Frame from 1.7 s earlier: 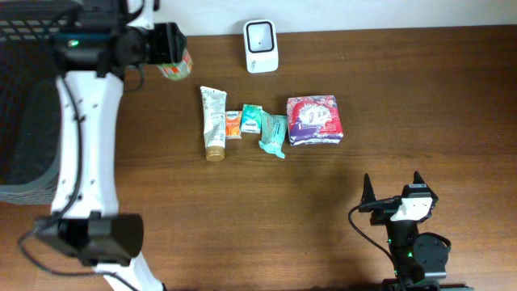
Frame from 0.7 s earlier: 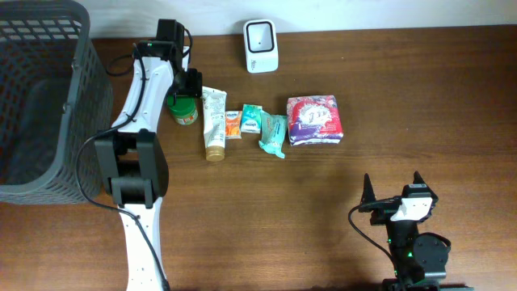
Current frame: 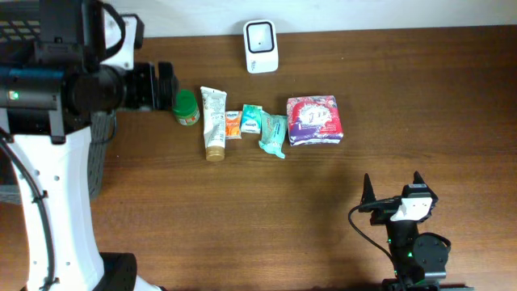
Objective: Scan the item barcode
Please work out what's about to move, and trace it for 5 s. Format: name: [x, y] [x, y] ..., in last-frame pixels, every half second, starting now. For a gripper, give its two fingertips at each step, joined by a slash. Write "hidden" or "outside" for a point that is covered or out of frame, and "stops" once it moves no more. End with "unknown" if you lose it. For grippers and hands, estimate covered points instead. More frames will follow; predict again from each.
pink and purple pack: [314, 120] [314, 120] [314, 120] [314, 120] [314, 120] [314, 120] [314, 120] [365, 124] [377, 134] [348, 129] [358, 129]
robot's left gripper: [125, 88]/[177, 86] [135, 116]/[183, 112] [129, 114]/[178, 107] stops
robot's right gripper: [369, 176]/[412, 174] [369, 176]/[412, 174] [361, 178]/[403, 172] [339, 204]/[379, 169] [344, 123]/[380, 108] [338, 118]/[362, 127] [323, 122]/[336, 127] [360, 122]/[360, 122] [394, 133]/[400, 133] [314, 109]/[353, 109] [356, 106]/[381, 119]

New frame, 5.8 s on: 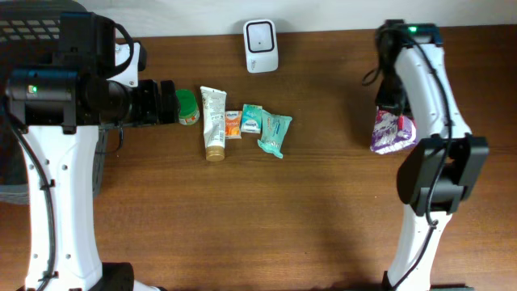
pink and purple pack: [394, 131] [349, 131] [330, 129] [307, 81] [280, 36] [366, 49] [466, 95] [493, 112] stops
robot's right gripper: [407, 116]/[408, 116] [314, 111]/[348, 110] [347, 114]/[378, 124] [333, 113]/[333, 113] [277, 32]/[277, 33] [335, 48]/[335, 48] [499, 81]/[505, 109] [388, 65]/[409, 89] [269, 129]/[303, 129] [263, 133]/[284, 135] [269, 141]/[269, 141]

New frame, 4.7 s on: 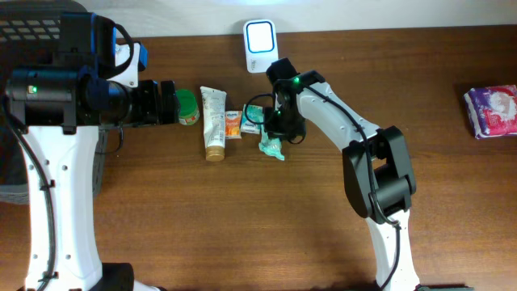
teal wipes pouch: [272, 136] [276, 128] [285, 71] [258, 32] [324, 59] [389, 87] [454, 115] stops
small teal tissue pack: [251, 119] [253, 124] [253, 124] [253, 124] [253, 124] [253, 124] [253, 124] [253, 124] [260, 131] [266, 131] [263, 101]
robot's right gripper: [271, 139]/[276, 139] [277, 131]/[277, 131] [287, 70]/[287, 70] [261, 38]/[261, 38] [373, 40]/[373, 40] [446, 102]/[485, 107] [312, 91]/[342, 94] [258, 119]/[281, 129] [258, 134]/[258, 134] [275, 147]/[275, 147] [265, 91]/[265, 91]

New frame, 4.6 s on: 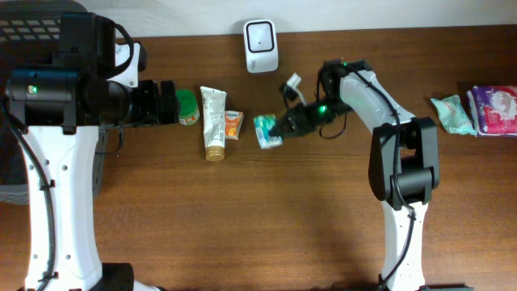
small teal tissue pack: [267, 131] [262, 93] [262, 90] hidden hidden hidden hidden hidden [469, 96] stops
small orange tissue pack: [233, 124] [233, 124] [233, 124] [233, 124] [233, 124] [233, 124] [233, 124] [233, 124] [233, 124] [244, 113] [272, 84]
robot's right gripper: [272, 137]/[272, 137] [265, 90]/[265, 90] [264, 90]/[264, 90] [301, 67]/[302, 67] [272, 34]/[272, 34] [406, 63]/[406, 63] [450, 96]/[488, 106] [321, 80]/[350, 87] [233, 114]/[260, 121] [232, 130]/[236, 131] [269, 97]/[269, 97]

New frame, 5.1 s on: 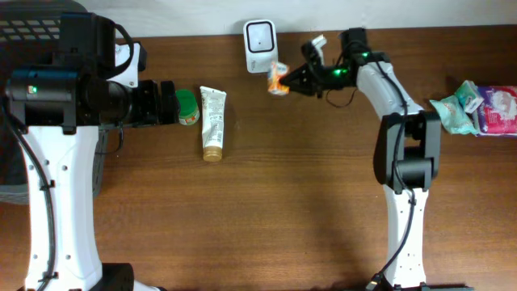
small orange tissue pack: [278, 78] [273, 65] [267, 51] [274, 49] [288, 53] [300, 57] hidden hidden hidden hidden hidden
robot's right gripper: [281, 83]/[281, 83] [290, 62]/[290, 62] [268, 67]/[268, 67] [276, 38]/[276, 38] [276, 36]/[276, 36] [329, 71]/[329, 71] [353, 41]/[354, 41] [285, 40]/[285, 39] [272, 32]/[272, 32] [450, 87]/[451, 87] [466, 98]/[497, 110]

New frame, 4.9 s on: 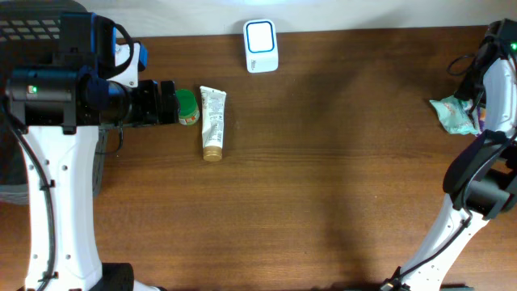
green-lidded jar: [187, 107] [187, 107] [187, 107] [187, 107] [187, 107] [173, 113] stops
white tube with gold cap: [212, 123] [212, 123] [212, 123] [212, 123] [211, 124] [275, 120] [275, 121] [276, 121] [280, 119] [286, 122] [289, 125]
robot's right gripper: [470, 99]/[497, 110] [341, 71]/[378, 78] [266, 108]/[302, 106] [233, 107]/[260, 104] [208, 132]/[220, 129] [274, 122]/[286, 122] [246, 112]/[275, 100] [271, 120]/[285, 114] [274, 107]/[275, 107] [314, 110]/[314, 110] [270, 134]/[295, 122]

